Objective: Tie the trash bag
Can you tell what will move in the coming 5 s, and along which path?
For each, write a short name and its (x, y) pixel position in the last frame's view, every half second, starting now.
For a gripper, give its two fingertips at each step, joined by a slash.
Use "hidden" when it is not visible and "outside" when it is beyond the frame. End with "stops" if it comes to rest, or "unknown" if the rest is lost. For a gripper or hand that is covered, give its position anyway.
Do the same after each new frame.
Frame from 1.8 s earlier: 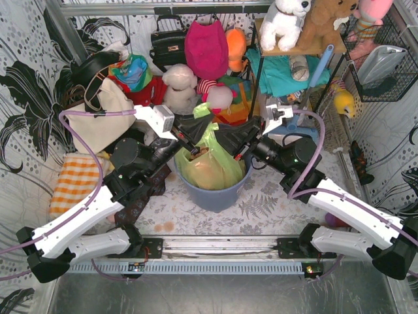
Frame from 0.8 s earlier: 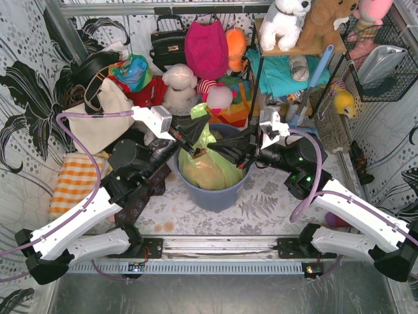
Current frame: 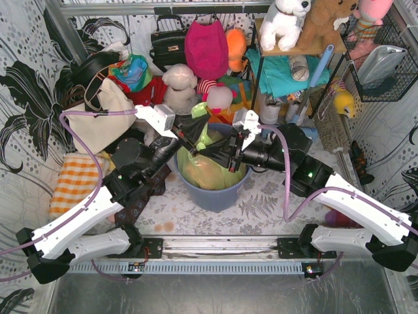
robot's left gripper: (208, 113)/(208, 113) (211, 115)/(211, 115) (212, 116)/(212, 116) (212, 116)/(212, 116) (210, 118)/(210, 118) (208, 119)/(211, 122) (170, 110)/(187, 119) (168, 112)/(185, 116) (177, 117)/(191, 120) (184, 122)/(193, 125) (193, 128)/(193, 128)
robot's right gripper: (200, 150)/(200, 150) (200, 147)/(200, 147) (197, 151)/(197, 151) (194, 145)/(194, 145) (197, 138)/(197, 138) (198, 132)/(198, 132) stops

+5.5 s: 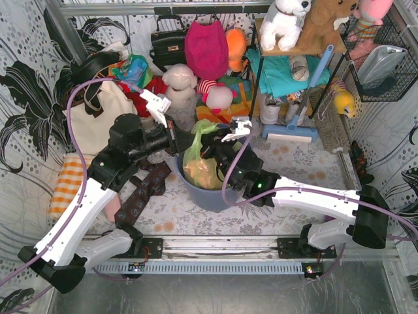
green trash bag: (210, 156) (210, 157) (210, 157) (209, 157) (208, 156) (209, 156) (208, 156) (207, 155) (205, 155) (203, 154) (201, 153)
blue bin: (213, 167) (213, 167) (213, 166) (212, 166) (212, 165) (211, 165) (211, 165) (211, 165) (209, 163) (208, 162) (207, 161)
robot's left gripper: (199, 139)/(199, 139) (199, 154)/(199, 154) (200, 162)/(200, 162) (174, 143)/(185, 150) (180, 131)/(193, 147) (188, 127)/(200, 145) (194, 135)/(196, 137) (193, 147)/(194, 148) (195, 153)/(195, 154) (184, 146)/(189, 156) (174, 119)/(183, 124)
robot's right gripper: (198, 128)/(198, 128) (196, 129)/(196, 129) (195, 130)/(195, 130) (195, 131)/(195, 131) (195, 131)/(195, 131) (196, 130)/(196, 130) (196, 131)/(196, 131) (194, 131)/(194, 131) (187, 133)/(187, 133) (182, 136)/(182, 136) (180, 137)/(180, 137)

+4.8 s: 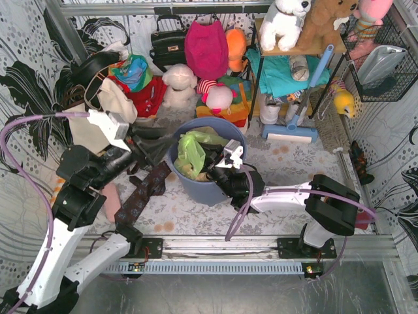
robot's left gripper: (169, 129)/(178, 138) (180, 130)/(188, 133) (184, 137)/(190, 141) (192, 143)/(192, 143) (181, 141)/(188, 146) (167, 130)/(176, 132) (174, 133)/(181, 134) (180, 135)/(180, 135) (179, 131)/(179, 131) (178, 128)/(178, 128) (177, 127)/(177, 127)
robot's right gripper: (181, 137)/(181, 137) (180, 137)/(180, 137) (179, 137)/(179, 137) (179, 137)/(179, 137) (176, 137)/(176, 137) (176, 137)/(176, 137) (176, 137)/(176, 137) (176, 137)/(176, 137) (177, 138)/(178, 138) (180, 144)/(185, 139) (185, 144)/(192, 137)

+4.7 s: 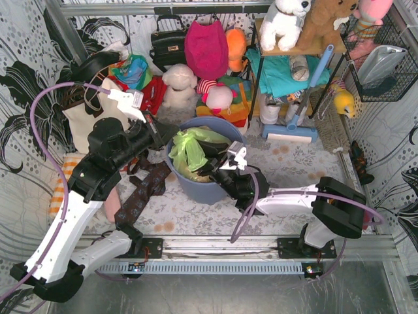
robot's left gripper: (178, 127)/(178, 127) (177, 126)/(177, 126) (179, 124)/(179, 124) (181, 123)/(181, 123) (182, 123)/(182, 123) (180, 116)/(180, 116) (170, 112)/(170, 112) (161, 113)/(178, 113) (161, 125)/(180, 123) (156, 131)/(171, 123) (169, 137)/(181, 124)
robot's right gripper: (181, 144)/(187, 138) (188, 146)/(194, 139) (205, 150)/(212, 144) (195, 149)/(206, 148) (189, 158)/(189, 158) (204, 156)/(204, 156) (224, 178)/(224, 178) (225, 179)/(227, 179) (221, 174)/(225, 174) (220, 172)/(224, 171) (218, 170)/(221, 170)

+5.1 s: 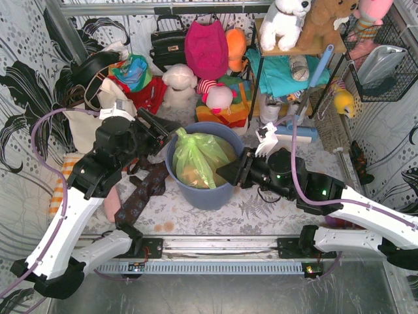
robot's left gripper: (170, 137)/(179, 124) (177, 130)/(179, 127) (180, 125)/(180, 125) (183, 123)/(183, 123) (184, 124)/(184, 124) (185, 125)/(185, 125) (185, 123)/(185, 123) (201, 118)/(201, 118) (209, 128)/(209, 128) (210, 127)/(210, 127) (212, 119)/(212, 119)
robot's right gripper: (217, 170)/(221, 170) (218, 170)/(224, 168) (205, 171)/(219, 168) (193, 172)/(203, 171) (195, 166)/(202, 167) (194, 170)/(196, 170) (192, 169)/(192, 169) (191, 168)/(191, 168) (190, 171)/(190, 171) (191, 181)/(191, 181) (194, 180)/(194, 180)

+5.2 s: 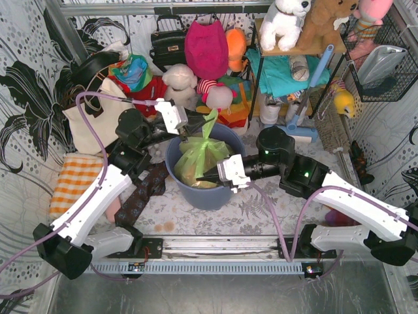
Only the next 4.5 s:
robot's left gripper: (213, 114)/(213, 114) (212, 107)/(212, 107) (206, 107)/(206, 107) (204, 98)/(204, 98) (203, 100)/(203, 100) (205, 104)/(205, 104) (209, 108)/(209, 108) (209, 109)/(209, 109) (209, 108)/(209, 108) (204, 98)/(204, 98)
robot's right gripper: (196, 179)/(196, 179) (205, 197)/(205, 197) (206, 198)/(206, 198) (205, 196)/(205, 196) (210, 202)/(209, 199) (214, 186)/(213, 166) (204, 183)/(201, 166) (196, 179)/(195, 166) (193, 181)/(192, 174) (196, 173)/(196, 173)

